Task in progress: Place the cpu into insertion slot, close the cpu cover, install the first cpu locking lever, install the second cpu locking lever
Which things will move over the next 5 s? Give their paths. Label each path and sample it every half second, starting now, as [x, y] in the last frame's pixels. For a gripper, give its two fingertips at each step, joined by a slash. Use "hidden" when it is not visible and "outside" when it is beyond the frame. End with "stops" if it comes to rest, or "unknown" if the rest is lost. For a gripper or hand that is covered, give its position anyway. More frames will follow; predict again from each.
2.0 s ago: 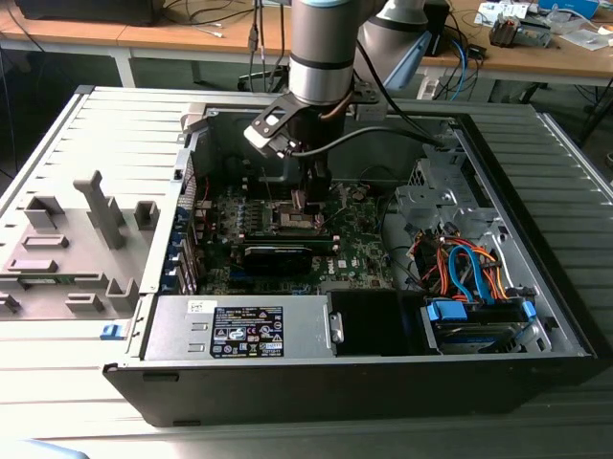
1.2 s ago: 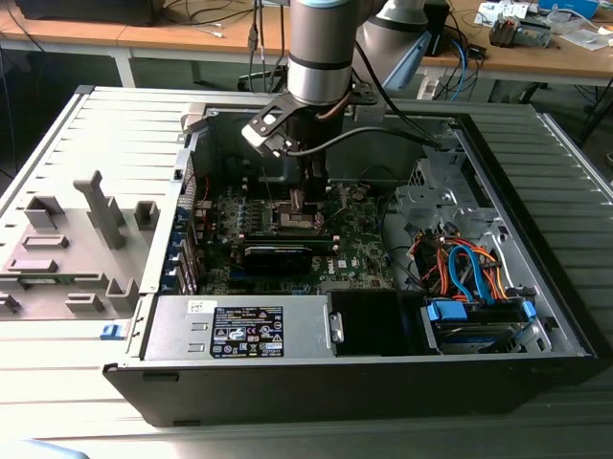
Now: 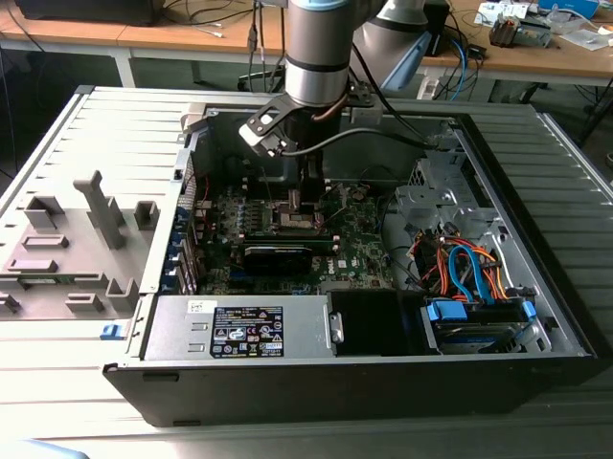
square silver CPU chip: [303, 200] [300, 202] [298, 204] [298, 206] [297, 209] [296, 211] stops
gripper: [307, 213]/[305, 194] [303, 215]/[302, 196] [302, 217]/[300, 198] [300, 219]/[298, 200] [299, 221]/[297, 203] [298, 223]/[297, 205] stops

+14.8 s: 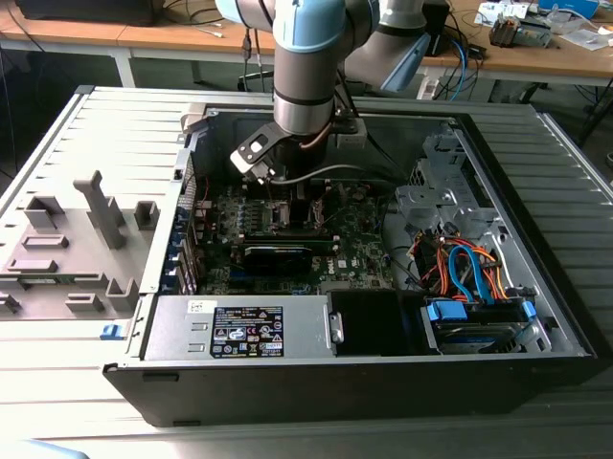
gripper: [296, 228]/[295, 206] [296, 228]/[295, 206] [296, 225]/[295, 203] [296, 222]/[295, 199] [296, 220]/[295, 205] [296, 216]/[295, 211] [295, 215]/[295, 215] [295, 218]/[295, 217] stops

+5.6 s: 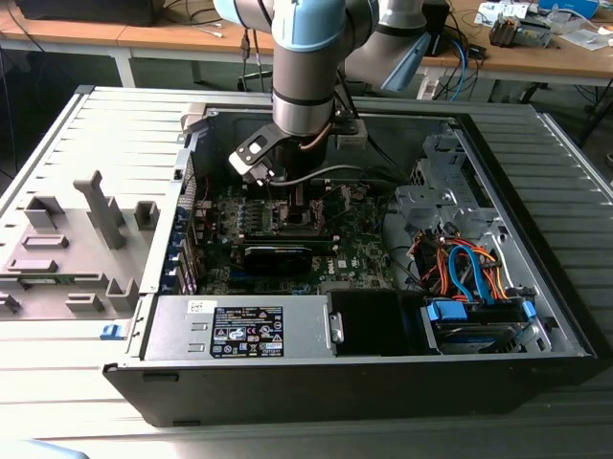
gripper: [295, 222]/[295, 221] [295, 222]/[295, 221] [295, 218]/[295, 218] [296, 216]/[296, 216] [299, 211]/[299, 211] [299, 205]/[299, 205] stops

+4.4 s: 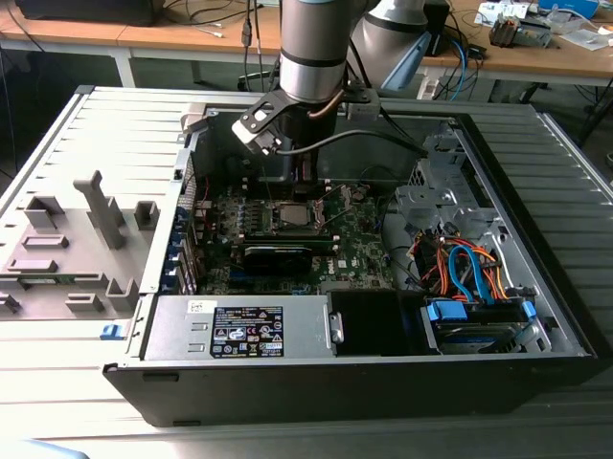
gripper: [300, 201]/[300, 201] [302, 202]/[302, 202] [304, 202]/[304, 202] [305, 203]/[305, 203] [305, 203]/[305, 203] [307, 203]/[307, 203] [324, 198]/[324, 198] [346, 197]/[346, 197] [356, 197]/[356, 197] [364, 195]/[364, 195] [365, 196]/[365, 195]

